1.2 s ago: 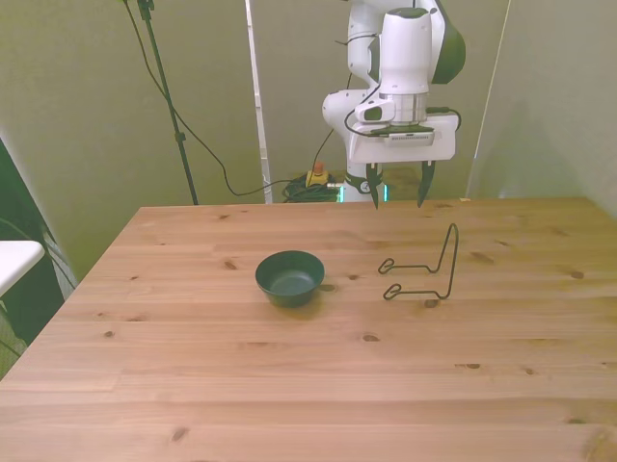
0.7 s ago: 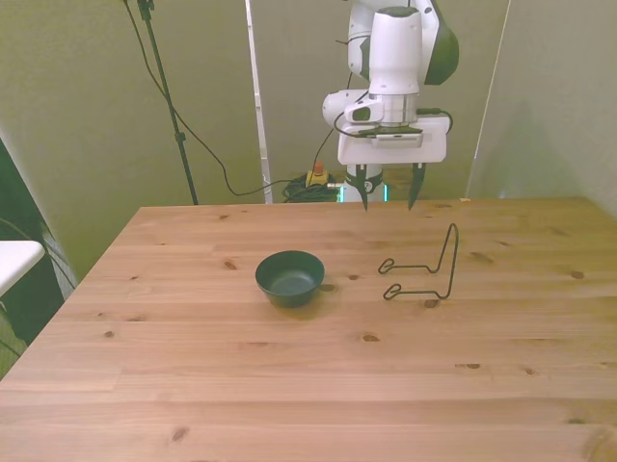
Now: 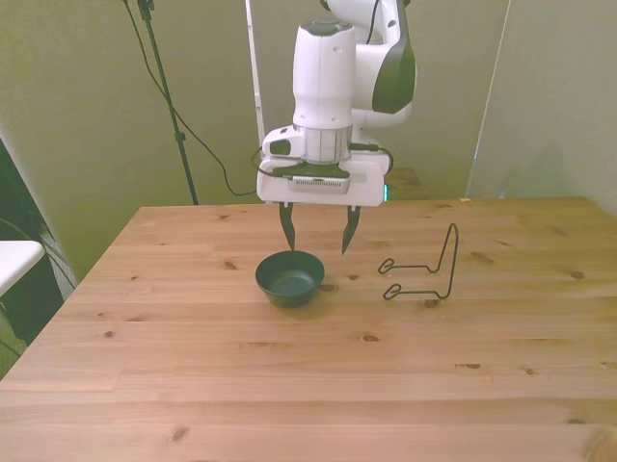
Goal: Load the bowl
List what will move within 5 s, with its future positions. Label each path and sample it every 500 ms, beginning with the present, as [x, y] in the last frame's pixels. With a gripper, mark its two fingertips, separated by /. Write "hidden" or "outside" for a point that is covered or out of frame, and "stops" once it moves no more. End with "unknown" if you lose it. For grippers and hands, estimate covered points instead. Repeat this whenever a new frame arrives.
dark green bowl: [290, 278] [290, 278] [290, 278] [290, 278] [290, 278] [290, 278] [290, 278] [291, 278] [295, 276] [325, 250] [357, 232]
gripper: [297, 244]/[341, 247] [292, 258]/[337, 261] [304, 278]/[348, 281] [304, 287]/[346, 291] [303, 289]/[346, 293] [305, 288]/[337, 292] [310, 288]/[325, 289] [319, 285]/[320, 285] [322, 284]/[323, 284] [352, 248]/[352, 248] [397, 209]/[397, 209]

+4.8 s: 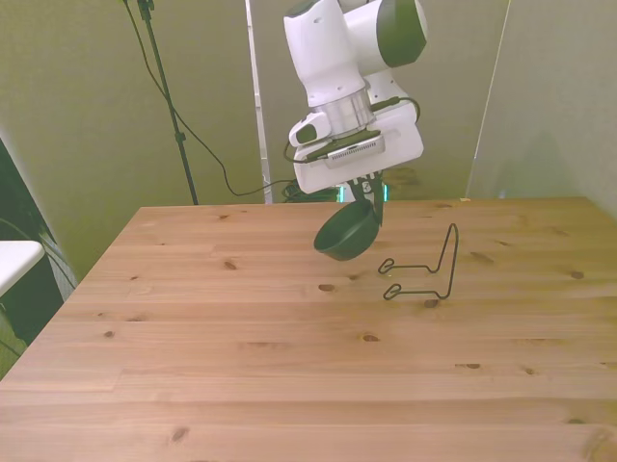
dark green bowl: [347, 231] [373, 233] [399, 236] [408, 242] [417, 248] [421, 257] stops
gripper: [380, 220]/[380, 220] [412, 204]/[412, 204] [421, 217]/[421, 217] [440, 216]/[440, 216] [444, 232]/[444, 232] [443, 239]/[443, 239] [443, 244]/[443, 244] [445, 245]/[445, 245] [445, 244]/[445, 244] [439, 234]/[441, 233] [402, 214]/[427, 209]

